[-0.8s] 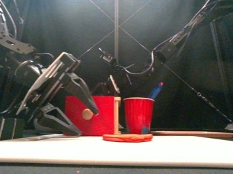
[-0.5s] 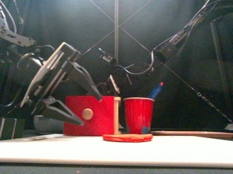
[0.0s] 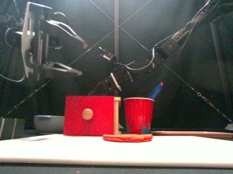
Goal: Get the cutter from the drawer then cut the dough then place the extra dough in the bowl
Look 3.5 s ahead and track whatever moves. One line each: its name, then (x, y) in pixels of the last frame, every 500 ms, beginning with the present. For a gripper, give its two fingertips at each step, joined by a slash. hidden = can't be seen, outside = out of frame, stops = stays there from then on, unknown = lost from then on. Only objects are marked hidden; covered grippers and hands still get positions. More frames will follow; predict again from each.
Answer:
robot's left gripper: (83, 74)/(87, 45) (85, 53)/(81, 32) (84, 50)/(80, 36) (70, 49)/(63, 35) (68, 49)/(61, 35) (68, 51)/(61, 37) (67, 54)/(62, 40) (67, 57)/(62, 44)
robot's right gripper: (86, 94)/(86, 94) (89, 83)/(89, 83) (94, 89)/(95, 90) (91, 92)/(93, 93) (91, 97)/(94, 98) (90, 96)/(94, 98) (91, 98)/(95, 99) (94, 102)/(95, 102)

